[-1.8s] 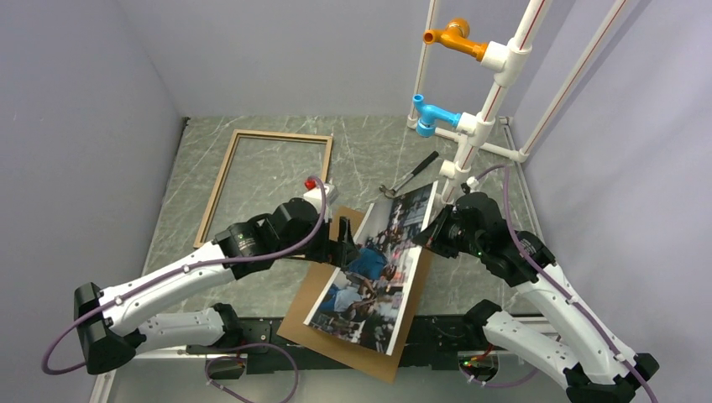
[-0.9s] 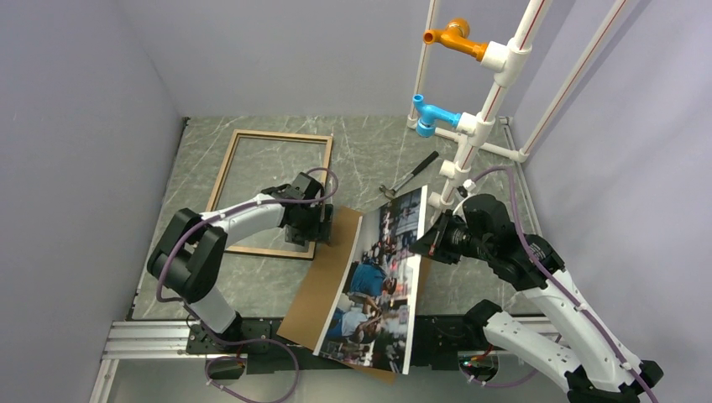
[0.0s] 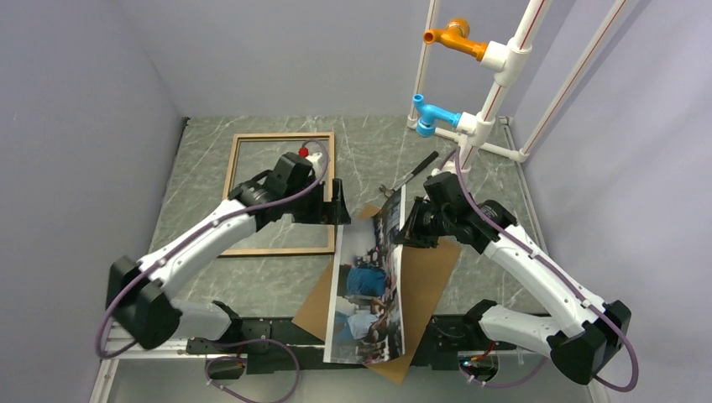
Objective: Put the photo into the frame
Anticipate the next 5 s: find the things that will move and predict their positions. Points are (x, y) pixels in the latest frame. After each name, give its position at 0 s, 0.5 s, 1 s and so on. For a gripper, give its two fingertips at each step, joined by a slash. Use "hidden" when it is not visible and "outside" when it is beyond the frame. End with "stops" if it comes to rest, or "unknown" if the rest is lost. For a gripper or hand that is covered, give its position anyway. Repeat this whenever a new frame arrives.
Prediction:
printed photo: (369, 278) (368, 278) (367, 278) (364, 277) (358, 267) (338, 207) (320, 188) (310, 203) (307, 219) (297, 212) (285, 197)
robot's left gripper: (322, 220)/(350, 221) (344, 266)/(373, 276) (363, 280)/(393, 289) (377, 282)/(380, 283) (358, 276)/(358, 276) (341, 216)/(341, 216) (301, 169)/(301, 169) (270, 216)/(270, 216) (264, 221)/(264, 221) (259, 229)/(259, 229) (245, 204)/(245, 204)
robot's right gripper: (395, 240)/(395, 240) (389, 235)/(389, 235) (384, 235)/(385, 235) (379, 233)/(386, 237) (375, 226)/(401, 242) (381, 245)/(405, 261) (376, 251)/(400, 266) (375, 259)/(401, 274) (381, 272)/(405, 288) (377, 274)/(402, 289) (378, 280)/(403, 295)

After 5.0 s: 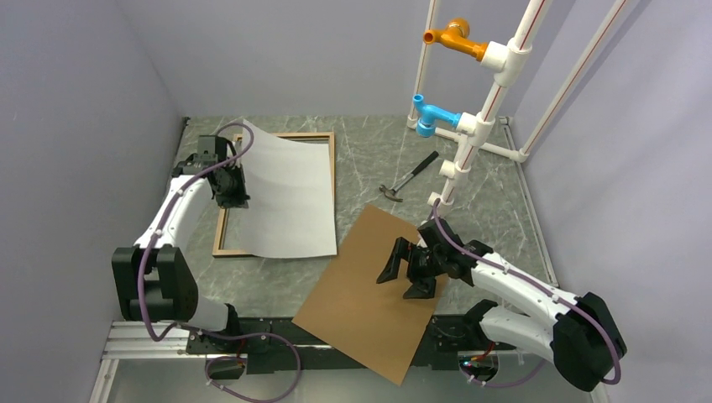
printed photo: (286, 197) (271, 190) (275, 190) stops
robot's left gripper: (246, 205)/(246, 205) (239, 195)/(239, 195) (250, 191)/(250, 191) (260, 194)/(260, 194) (270, 192)/(270, 192) (245, 192)/(245, 192) (249, 193)/(249, 193) (256, 194)/(256, 194) (246, 198)/(266, 197) (233, 197)/(264, 202) (219, 194)/(252, 198)

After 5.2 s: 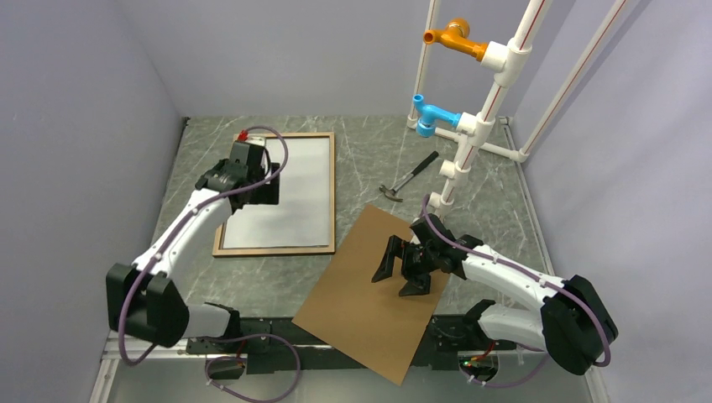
brown backing board: (379, 288) (379, 288) (379, 288) (379, 288) (381, 288) (383, 289) (380, 289) (372, 286) (363, 283) (355, 280) (350, 278)
robot's left gripper: (237, 195)/(270, 197) (303, 237)/(330, 238) (313, 270)/(342, 275) (306, 268)/(336, 273) (319, 270)/(345, 274) (329, 271)/(352, 274) (325, 274)/(345, 277) (320, 270)/(340, 274) (306, 267)/(329, 272) (281, 276)/(312, 277) (286, 283)/(316, 283)
robot's right gripper: (373, 279)/(399, 292) (377, 276)/(403, 290) (407, 276)/(434, 296) (422, 287)/(449, 308) (419, 293)/(446, 314) (417, 294)/(443, 314) (410, 294)/(432, 314) (409, 286)/(430, 305) (399, 280)/(419, 298) (389, 262)/(410, 278) (394, 275)/(415, 292)

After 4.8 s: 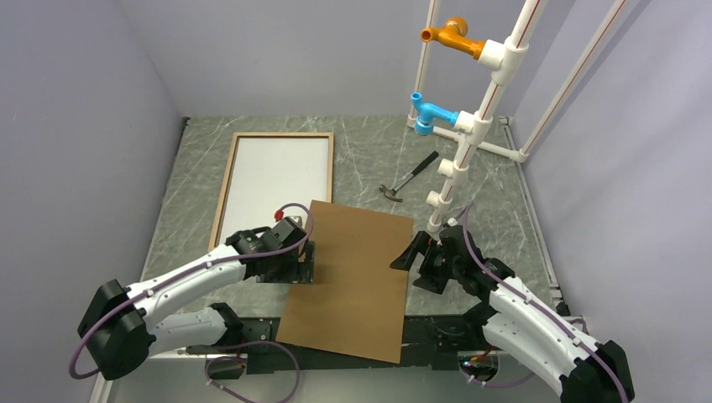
brown backing board: (350, 278) (350, 278) (349, 277) (349, 274) (349, 270) (349, 272) (349, 274) (348, 271) (346, 266) (342, 258) (349, 253)
robot's left gripper: (278, 280)/(310, 280) (292, 288)/(319, 285) (296, 285)/(319, 284) (300, 279)/(318, 279) (311, 265)/(326, 266) (276, 277)/(308, 276) (289, 284)/(310, 284) (291, 289)/(309, 288) (292, 289)/(310, 289) (308, 281)/(324, 283) (318, 274)/(334, 276)
robot's right gripper: (392, 265)/(414, 281) (389, 274)/(408, 292) (386, 274)/(405, 292) (386, 274)/(405, 292) (386, 273)/(405, 291) (391, 274)/(412, 291) (384, 271)/(402, 288) (387, 266)/(402, 279) (388, 259)/(399, 266) (384, 248)/(386, 250) (385, 244)/(386, 244)

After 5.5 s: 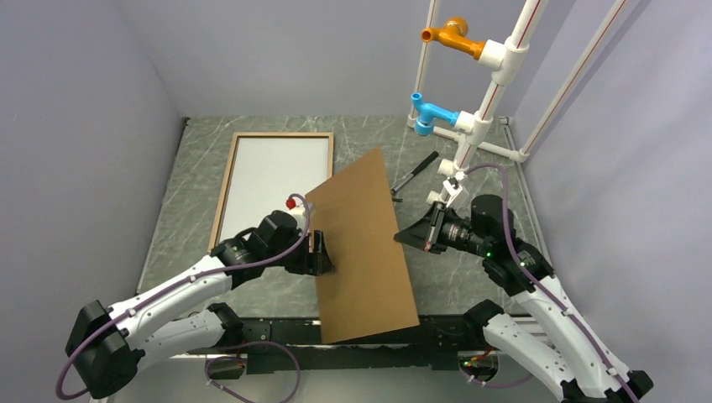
brown backing board: (357, 247) (382, 238) (393, 236) (385, 244) (390, 254) (385, 258) (385, 258) (371, 251) (353, 245) (336, 242) (320, 241)
robot's left gripper: (315, 265)/(334, 267) (318, 254)/(338, 257) (319, 248)/(341, 251) (318, 237)/(345, 241) (322, 230)/(347, 230) (319, 231)/(344, 231) (318, 236)/(344, 235) (318, 235)/(344, 234) (323, 219)/(349, 218) (320, 221)/(346, 219) (307, 226)/(332, 223)
robot's right gripper: (396, 236)/(396, 236) (420, 222)/(420, 222) (421, 215)/(422, 215) (410, 214)/(410, 215) (377, 217)/(392, 225) (409, 234)/(439, 246) (408, 259)/(438, 269) (380, 246)/(401, 251) (351, 251)/(370, 250) (321, 270)/(342, 263) (308, 272)/(325, 259)

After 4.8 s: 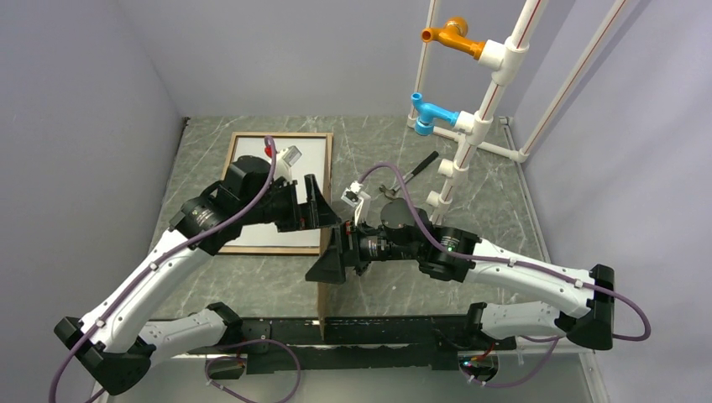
printed photo: (274, 190) (274, 190) (274, 190) (274, 190) (274, 190) (274, 190) (274, 190) (283, 195) (294, 201) (317, 217) (332, 223)
brown backing board: (325, 240) (313, 241) (308, 244) (304, 225) (273, 180) (245, 166) (222, 169) (230, 174) (243, 179) (251, 181) (258, 181)
wooden picture frame: (274, 191) (274, 191) (274, 191) (274, 191) (274, 191) (274, 191) (274, 191) (283, 196) (294, 203) (317, 218) (332, 224)
robot's left gripper: (315, 223)/(340, 220) (292, 230)/(312, 228) (293, 230)/(296, 230) (289, 223)/(289, 223) (257, 174)/(257, 174) (193, 147)/(193, 147) (195, 171)/(195, 171) (204, 174)/(204, 174) (217, 178)/(217, 178) (225, 179)/(225, 179) (231, 180)/(231, 180)
robot's right gripper: (306, 275)/(324, 263) (320, 261)/(340, 250) (326, 259)/(349, 249) (332, 258)/(361, 252) (336, 253)/(364, 251) (316, 255)/(346, 251) (315, 237)/(339, 234) (326, 234)/(331, 233) (353, 238)/(357, 238) (380, 261)/(384, 260) (392, 271)/(397, 271)

